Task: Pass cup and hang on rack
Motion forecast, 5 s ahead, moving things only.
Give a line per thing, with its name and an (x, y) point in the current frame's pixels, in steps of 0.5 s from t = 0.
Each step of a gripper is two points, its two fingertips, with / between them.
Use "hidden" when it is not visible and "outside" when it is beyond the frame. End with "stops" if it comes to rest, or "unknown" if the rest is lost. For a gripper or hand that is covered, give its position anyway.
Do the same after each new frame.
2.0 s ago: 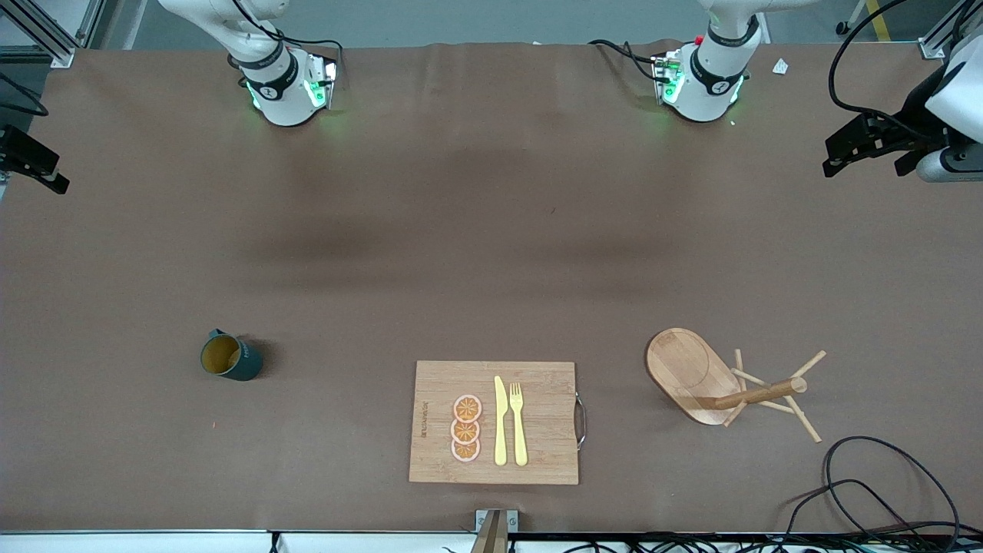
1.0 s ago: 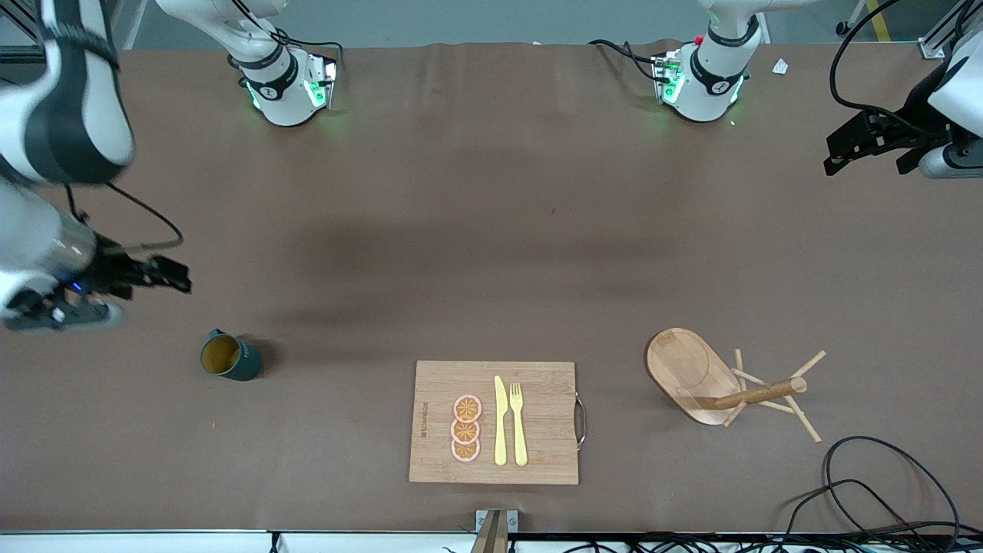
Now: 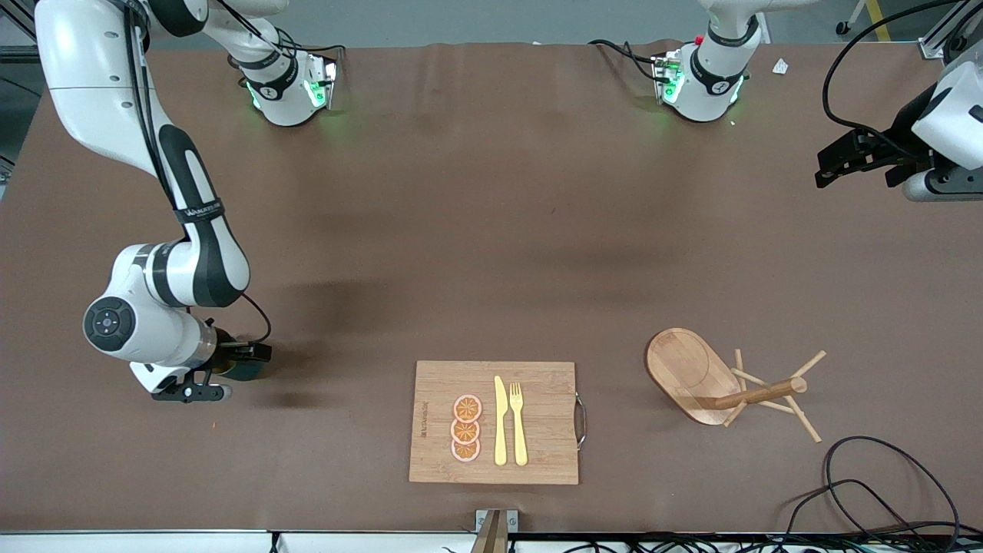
dark teal mug: (230, 356) (230, 356) (252, 355) (353, 343) (457, 316) (503, 306) (516, 299) stops
robot's left gripper: (819, 183)/(883, 182) (817, 186)/(881, 185) (816, 186)/(880, 186) (816, 186)/(880, 186) (820, 188)/(884, 187) (808, 194)/(870, 192) (781, 206)/(839, 206) (725, 228)/(780, 222) (665, 249)/(714, 233) (566, 280)/(608, 254) (493, 285)/(525, 257)
robot's right gripper: (218, 354)/(260, 354) (225, 353)/(240, 354) (248, 356)/(250, 356) (372, 333)/(374, 333) (467, 297)/(469, 296) (519, 289)/(520, 289) (523, 289)/(532, 286) (501, 295)/(539, 284) (379, 333)/(431, 332) (176, 379)/(229, 386) (83, 371)/(137, 376)

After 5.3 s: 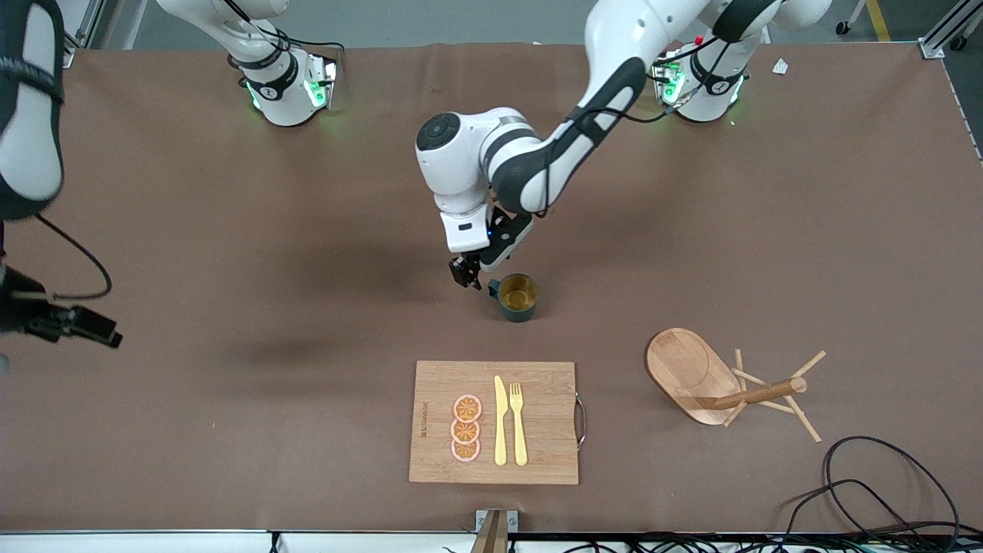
dark teal mug: (516, 298) (516, 298) (516, 298) (516, 298) (516, 298) (516, 299) (519, 304) (581, 322) (654, 346) (684, 354) (701, 357)
robot's left gripper: (476, 284)/(503, 256) (477, 290)/(495, 264) (483, 293)/(496, 274) (483, 293)/(496, 276) (487, 295)/(498, 279) (491, 291)/(496, 284) (491, 296)/(496, 289) (539, 311)/(545, 302) (644, 335)/(649, 324) (710, 350)/(710, 339) (718, 351)/(717, 340)
robot's right gripper: (57, 333)/(113, 339) (55, 264)/(112, 269) (51, 253)/(109, 256) (41, 218)/(100, 220) (7, 211)/(73, 215) (9, 208)/(80, 219) (6, 207)/(72, 218) outside/(62, 218) stops

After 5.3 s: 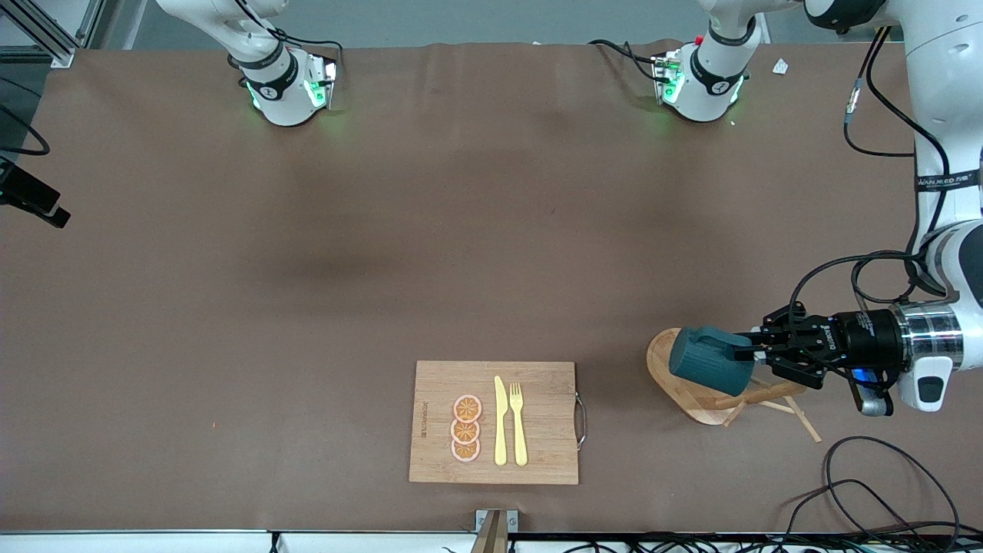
dark teal mug: (713, 359) (708, 363) (717, 367) (720, 370) (723, 372) (726, 373) (725, 373) (724, 373) (725, 373) (727, 373) (733, 375)
robot's left gripper: (734, 353)/(732, 342) (724, 357)/(722, 345) (742, 363)/(739, 351) (747, 368)/(744, 356) (752, 373)/(748, 361) (756, 375)/(752, 362) stops

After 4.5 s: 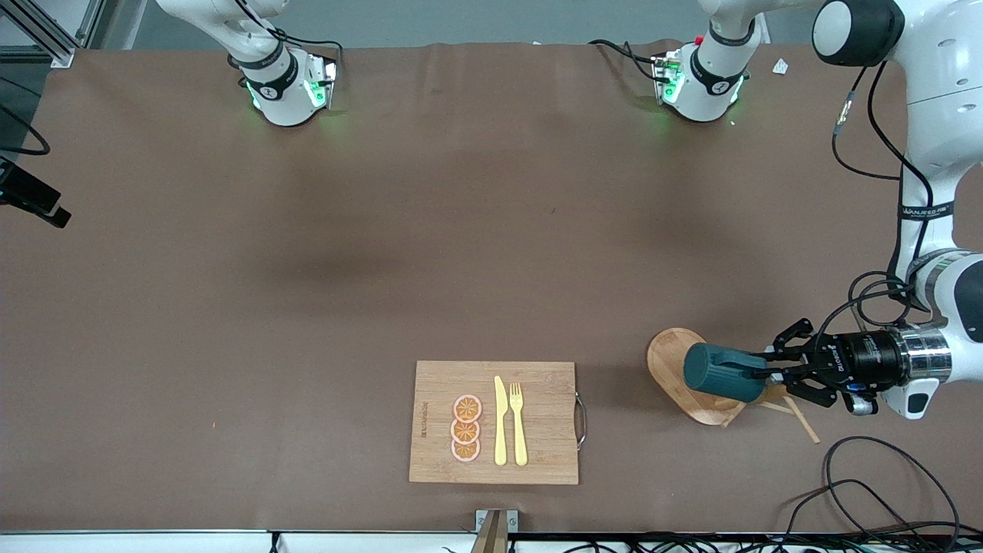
robot's left gripper: (752, 374)/(749, 361) (759, 375)/(755, 363) (762, 376)/(758, 364) (761, 374)/(758, 362) (764, 379)/(757, 355) (779, 394)/(764, 342) (775, 375)/(767, 325) (770, 330)/(788, 293) (799, 289)/(851, 272) (869, 226)/(931, 220) (836, 170)/(898, 166)

